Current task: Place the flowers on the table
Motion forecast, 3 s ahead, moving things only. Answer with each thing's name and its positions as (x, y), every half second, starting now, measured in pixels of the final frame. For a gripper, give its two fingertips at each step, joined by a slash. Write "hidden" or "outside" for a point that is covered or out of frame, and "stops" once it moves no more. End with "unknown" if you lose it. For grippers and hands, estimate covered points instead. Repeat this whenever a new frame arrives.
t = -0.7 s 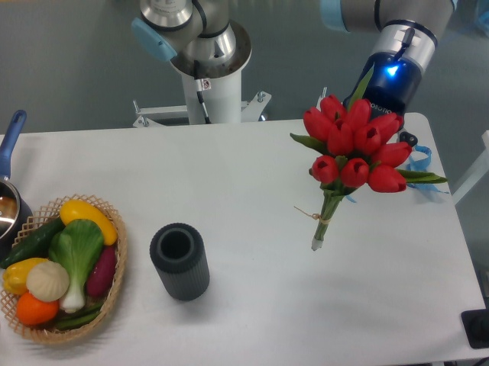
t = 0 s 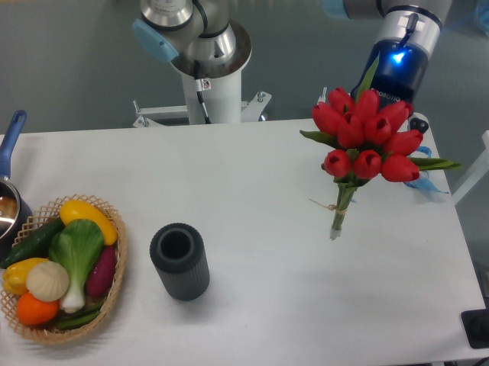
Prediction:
red tulip bouquet: (366, 147) (358, 155) (327, 191) (323, 209) (319, 228) (315, 242) (315, 248)
gripper: (362, 180)/(341, 173) (367, 183)/(346, 178) (350, 196)/(333, 190) (345, 208)/(333, 199) (331, 230)/(321, 220) (332, 239)/(319, 225) (353, 244)/(323, 215)

